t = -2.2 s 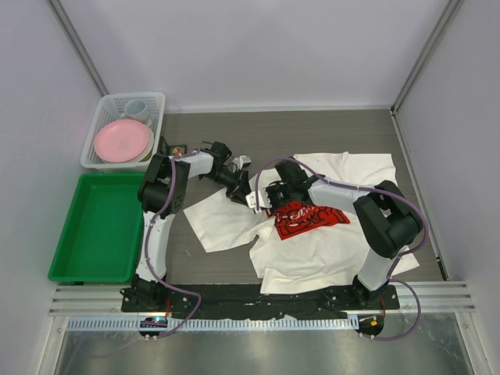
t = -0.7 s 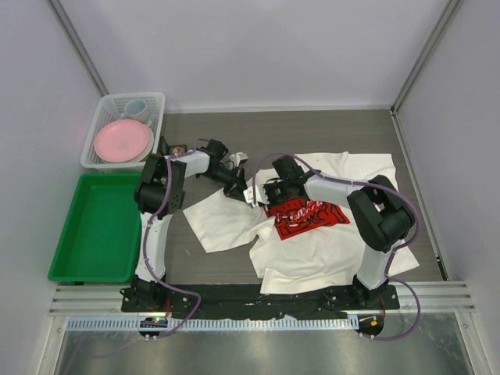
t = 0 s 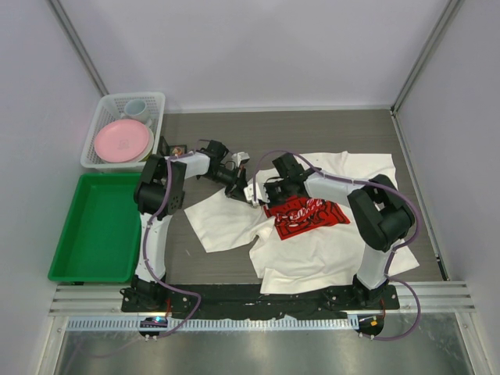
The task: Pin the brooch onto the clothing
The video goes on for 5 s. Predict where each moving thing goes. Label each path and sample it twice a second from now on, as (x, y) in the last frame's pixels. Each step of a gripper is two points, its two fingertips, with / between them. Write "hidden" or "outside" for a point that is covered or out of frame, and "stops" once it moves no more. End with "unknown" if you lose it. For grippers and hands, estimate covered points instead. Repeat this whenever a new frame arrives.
robot's right gripper: (261, 203)/(261, 203) (268, 197)/(266, 187) (273, 211)/(267, 195) (270, 210)/(266, 195) (268, 213)/(264, 197) (265, 212)/(262, 198) stops

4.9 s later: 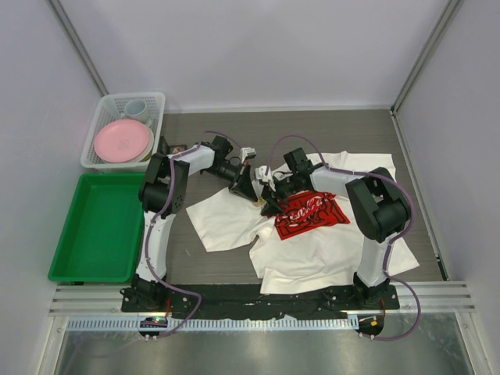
robot's left gripper: (258, 201)/(258, 200) (258, 200)/(258, 200) (259, 203)/(259, 203) (259, 203)/(259, 203) (259, 206)/(259, 206) (251, 202)/(253, 203) (242, 194)/(247, 201) (246, 199)/(251, 213) (253, 200)/(258, 213) (257, 200)/(261, 211) (257, 202)/(261, 212)
robot's right gripper: (262, 213)/(260, 200) (262, 211)/(261, 199) (259, 204)/(258, 193) stops

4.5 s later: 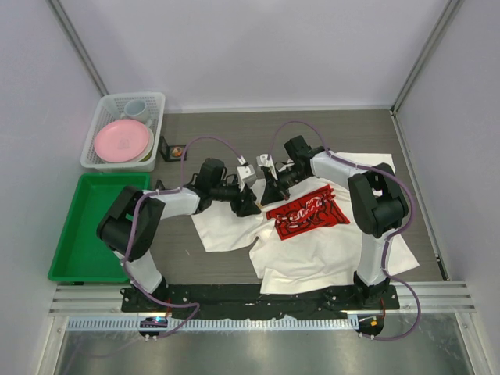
robot's left gripper: (257, 200)/(261, 212) (257, 203)/(260, 212) (259, 208)/(260, 209) (261, 210)/(261, 211) (261, 211)/(261, 212) (261, 210)/(261, 211) (261, 207)/(263, 212) stops

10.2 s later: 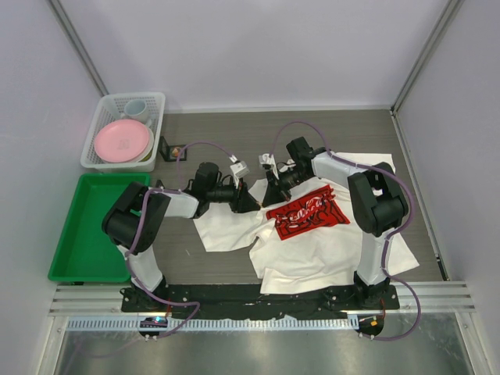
robot's left gripper: (258, 204)/(260, 207) (245, 200)/(249, 209) (250, 203)/(255, 214) (255, 203)/(259, 216) (255, 204)/(260, 219) (256, 200)/(261, 216) (260, 200)/(264, 214) (258, 204)/(262, 213) (258, 201)/(263, 210) (259, 202)/(262, 208) (258, 203)/(260, 206)

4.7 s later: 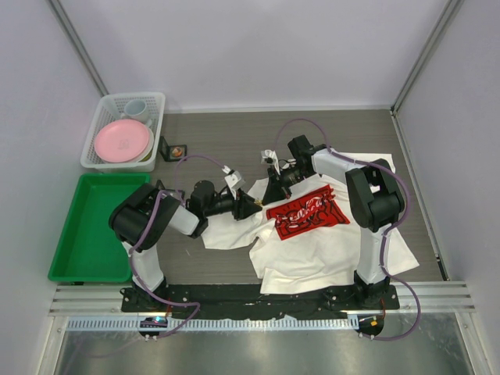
small gold brooch: (259, 203) (260, 203) (261, 203) (261, 204) (261, 204) (260, 203) (258, 201) (255, 201) (255, 201) (253, 193) (252, 184)
robot's left gripper: (258, 202)/(261, 207) (259, 203)/(261, 206) (262, 204)/(263, 206) (263, 206)/(264, 207) (263, 206)/(264, 208) (254, 196)/(259, 206) (243, 186)/(251, 195) (221, 189)/(233, 190) (227, 195)/(234, 195) (222, 197)/(225, 197) (208, 176)/(211, 175)
robot's right gripper: (262, 203)/(262, 203) (263, 202)/(263, 202) (264, 202)/(264, 202) (264, 204)/(264, 204) (264, 204)/(264, 204) (263, 202)/(263, 202) (261, 198)/(261, 198) (260, 208)/(257, 194) (283, 174)/(287, 161) (296, 181)/(301, 176) (306, 163)/(314, 159)

